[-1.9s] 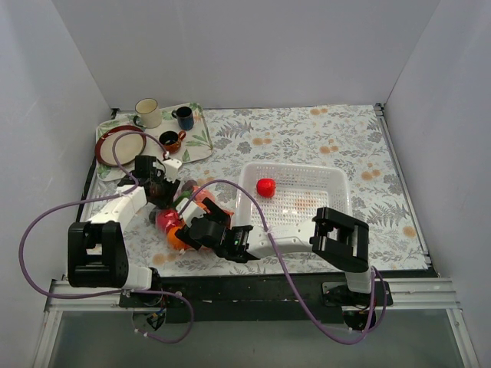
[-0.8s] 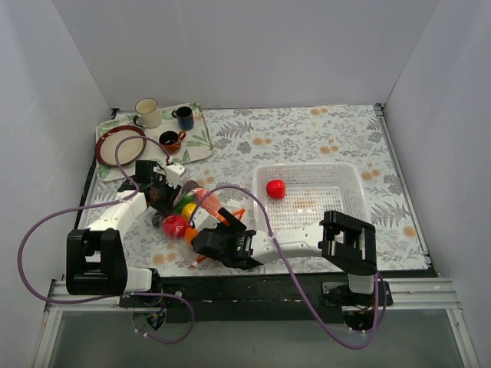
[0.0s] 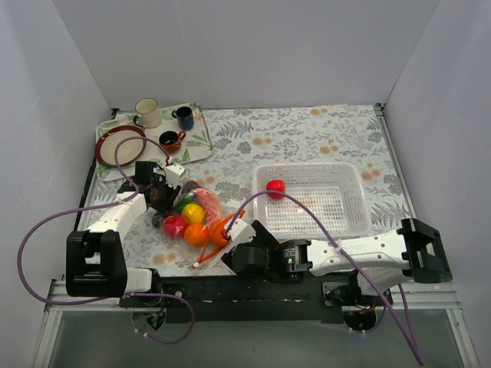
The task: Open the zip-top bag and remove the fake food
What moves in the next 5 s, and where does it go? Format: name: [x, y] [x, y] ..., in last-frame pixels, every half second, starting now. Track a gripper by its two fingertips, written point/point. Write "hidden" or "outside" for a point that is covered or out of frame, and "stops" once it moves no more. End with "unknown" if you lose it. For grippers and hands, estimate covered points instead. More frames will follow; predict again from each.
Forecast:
robot's right gripper: [237, 261]/[257, 240] [241, 268]/[261, 248] [236, 263]/[255, 244] [232, 240]/[249, 225] [288, 206]/[309, 200] [281, 209]/[307, 199] [228, 244]/[246, 223] [216, 251]/[231, 228] [210, 244]/[225, 224] [217, 241]/[232, 223] [268, 187]/[291, 178]

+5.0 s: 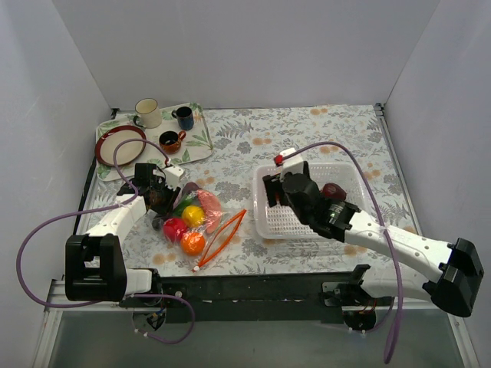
toy watermelon slice: [210, 209] [210, 209] [210, 209] [210, 208] [210, 207] [209, 205] hidden [215, 219] [250, 230] hidden [318, 211]
robot's right gripper: [268, 187]/[291, 178] [283, 198]/[310, 189] [249, 220]/[249, 220] [220, 239]/[220, 239] [209, 235]/[224, 220] [200, 226]/[216, 212] [218, 222]/[222, 219] [226, 236]/[233, 230] [262, 249]/[268, 241] [297, 211]/[313, 207] [257, 214]/[280, 200]

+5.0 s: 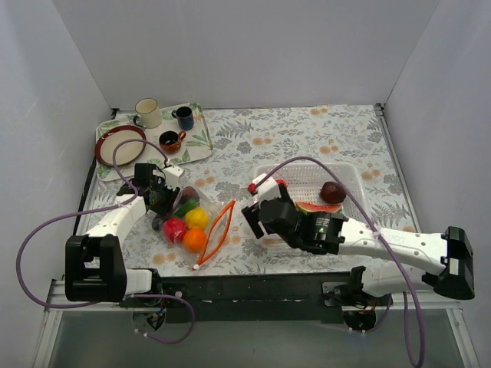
toy orange: [194, 241] [194, 241] [192, 242] [189, 244] hidden [216, 229] hidden [318, 201] [309, 200] [301, 195] [305, 196]
toy watermelon slice: [318, 211] [318, 212] [318, 212] [318, 212] [318, 212] [318, 212] hidden hidden [321, 222] stops
robot's right gripper: [251, 218]/[273, 203] [219, 241]/[226, 231] [198, 255]/[212, 234] [183, 258]/[196, 235] [195, 254]/[205, 236] [222, 234]/[237, 215] [284, 195]/[310, 188] [263, 207]/[275, 200] [228, 227]/[228, 227] [212, 235]/[212, 235] [191, 241]/[204, 218]

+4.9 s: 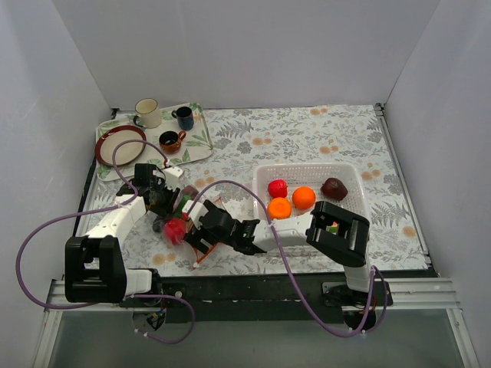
toy orange: [304, 198] [308, 191] [310, 192] [311, 193] [311, 193] [311, 193] [310, 193] hidden hidden [310, 188] [310, 188]
yellow toy lemon: hidden hidden [189, 215] [201, 225] [214, 238] [244, 223] [272, 208] hidden hidden [312, 208] [312, 208]
green toy chili pepper: [182, 208] [182, 207] [182, 207] [184, 210] [191, 217] [193, 219] [197, 220] [206, 226] [215, 235] [215, 237] hidden
red toy apple: [175, 230] [175, 230] [172, 229] [176, 232] [178, 233] [178, 232] [182, 232] [191, 234] [192, 242] stops
purple toy eggplant: [167, 212] [167, 212] [167, 211] [166, 214] [166, 215] [166, 215] [171, 214] [183, 213] [183, 224] stops
dark purple toy plum: [189, 195] [189, 194] [189, 193] [191, 195] [191, 197] [191, 197] [195, 199] [205, 210] [209, 219] [209, 219] hidden
robot's left gripper: [166, 208]/[171, 211] [166, 208]/[171, 210] [167, 206]/[172, 208] [165, 202]/[168, 203] [164, 203]/[171, 205] [166, 198]/[175, 201] [176, 199]/[176, 199] [178, 181]/[178, 181] [171, 212]/[171, 212] stops
robot's right gripper: [193, 240]/[206, 217] [192, 231]/[206, 209] [188, 224]/[199, 207] [204, 231]/[210, 220] [219, 242]/[226, 231] [236, 232]/[244, 219] [293, 209]/[307, 204] [304, 207]/[325, 202] [282, 208]/[309, 196] [231, 235]/[244, 214] [209, 245]/[218, 225]

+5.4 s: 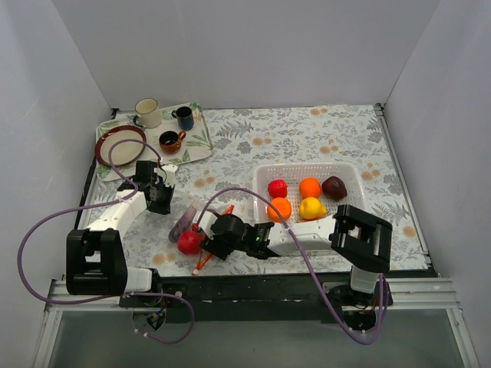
clear zip-top bag with orange zipper: [191, 228] [191, 228] [191, 228] [191, 228] [191, 228] [191, 228] [190, 228] [186, 228] [180, 229] [181, 229] [185, 230]
green toy chili pepper: hidden hidden [252, 217] hidden hidden [295, 200] stops
red toy apple: [189, 242] [189, 241] [192, 238] [193, 237] [193, 237] [193, 237] [188, 238] [182, 239] [177, 241] [183, 239] [197, 235]
robot's left gripper: [169, 210]/[169, 210] [169, 210]/[169, 210] [169, 209]/[169, 209] [169, 211]/[169, 211] [169, 211]/[169, 211] [169, 212]/[169, 212] [169, 212]/[169, 212] [170, 213]/[170, 213] [173, 216]/[173, 216] [174, 219]/[174, 219] [172, 220]/[172, 220]
robot's right gripper: [212, 248]/[219, 231] [221, 239]/[222, 237] [249, 232]/[251, 228] [307, 214]/[313, 211] [271, 213]/[297, 198] [234, 230]/[234, 230] [212, 236]/[212, 236] [189, 247]/[201, 224] [177, 252]/[187, 228] [180, 257]/[190, 233] [199, 248]/[207, 230]

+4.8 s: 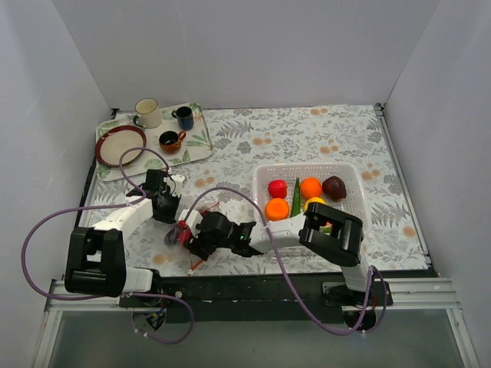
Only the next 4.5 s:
red toy apple: [189, 237] [225, 221] [272, 195] hidden [292, 192] stops
purple toy eggplant: [178, 229] [185, 229] stops
robot's right gripper: [191, 251]/[199, 234] [219, 243]/[230, 226] [271, 203]/[290, 195] [273, 193]/[300, 185] [230, 210]/[242, 201] [220, 222]/[220, 221] [212, 236]/[212, 236] [198, 238]/[213, 216] [199, 225]/[214, 205] [198, 221]/[204, 211]

